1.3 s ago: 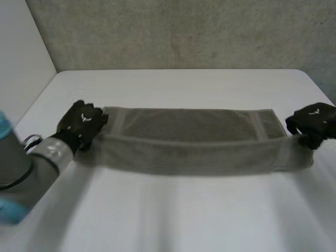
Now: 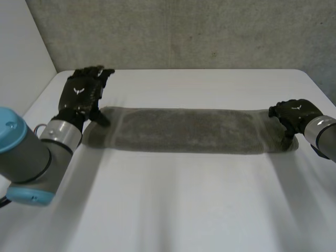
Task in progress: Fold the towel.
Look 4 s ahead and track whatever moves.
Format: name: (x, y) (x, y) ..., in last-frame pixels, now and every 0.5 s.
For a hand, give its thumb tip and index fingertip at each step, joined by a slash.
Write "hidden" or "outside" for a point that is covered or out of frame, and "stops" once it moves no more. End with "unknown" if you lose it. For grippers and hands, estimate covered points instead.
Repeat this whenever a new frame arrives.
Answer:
gray towel: (191, 131) (187, 129) (230, 135) (187, 134) (187, 137) (193, 137) (190, 142) (192, 147) (193, 149)
left robot hand: (109, 125)/(114, 71) (110, 142)/(116, 89) (109, 141)/(115, 88) (111, 144)/(118, 91) (148, 142)/(159, 94) (144, 154)/(157, 109) (136, 127)/(148, 70) (159, 124)/(170, 68) (174, 166)/(185, 127)
right robot hand: (284, 149)/(270, 115) (289, 141)/(281, 125) (331, 109)/(326, 101) (144, 135)/(144, 127) (239, 172)/(223, 132) (248, 145)/(242, 129) (163, 166)/(158, 151) (225, 141)/(212, 97) (217, 163)/(203, 124)

